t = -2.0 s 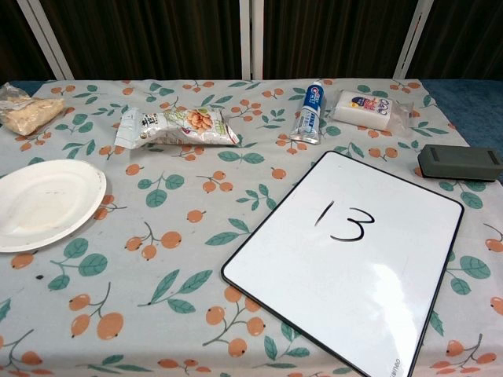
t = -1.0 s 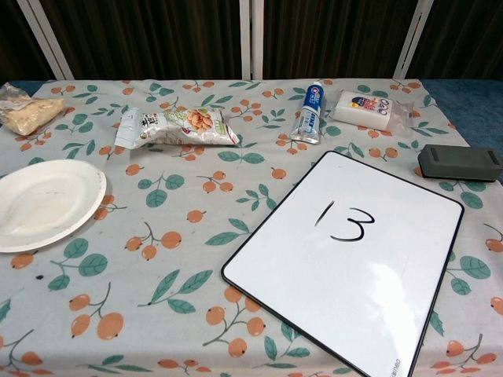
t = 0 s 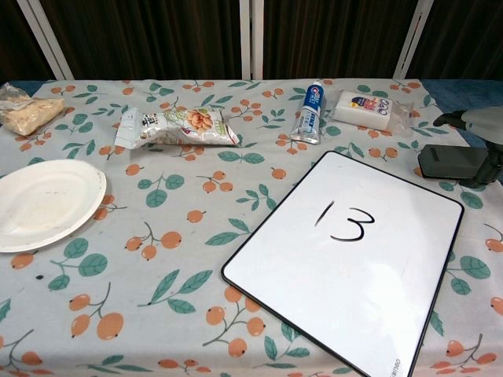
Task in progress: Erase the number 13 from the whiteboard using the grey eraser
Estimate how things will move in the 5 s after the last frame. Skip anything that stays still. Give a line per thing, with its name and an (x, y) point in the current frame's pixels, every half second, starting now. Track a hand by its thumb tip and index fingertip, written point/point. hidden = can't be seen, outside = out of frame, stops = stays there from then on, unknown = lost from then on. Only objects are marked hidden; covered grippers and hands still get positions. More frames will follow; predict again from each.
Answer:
grey eraser: (461, 163) (461, 163) (461, 163) (460, 163) (460, 164) (461, 163) (463, 155) (434, 141) (418, 217) (392, 239) (368, 240)
right robot hand: (457, 182)/(434, 124) (455, 181)/(435, 135) (451, 181)/(436, 146) (448, 179)/(433, 147) (445, 179)/(429, 150) (440, 175)/(425, 149) (442, 167)/(427, 142) (419, 156)/(396, 130) (416, 236)/(372, 214) (391, 260)/(349, 235) (368, 260)/(327, 236)

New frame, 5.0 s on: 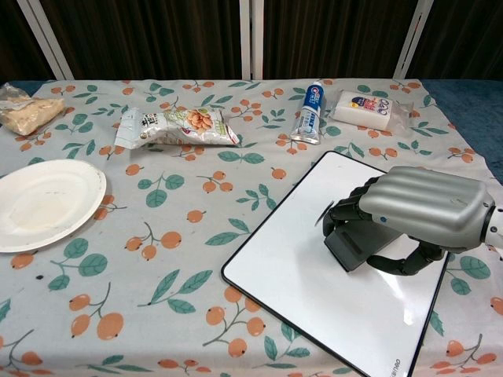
grey eraser: (368, 240) (347, 233) (317, 203) (325, 198) (385, 223) (359, 210) (310, 194) (310, 222) (385, 234) (450, 143) (459, 142)
right robot hand: (368, 260)/(327, 236) (347, 253)/(310, 229) (314, 222)/(282, 199) (321, 218)/(291, 193) (383, 244)/(346, 219) (356, 231)/(322, 206) (306, 213)/(276, 189) (309, 240)/(274, 217) (385, 255)/(344, 232) (440, 163)/(410, 137) (443, 157)/(420, 133)

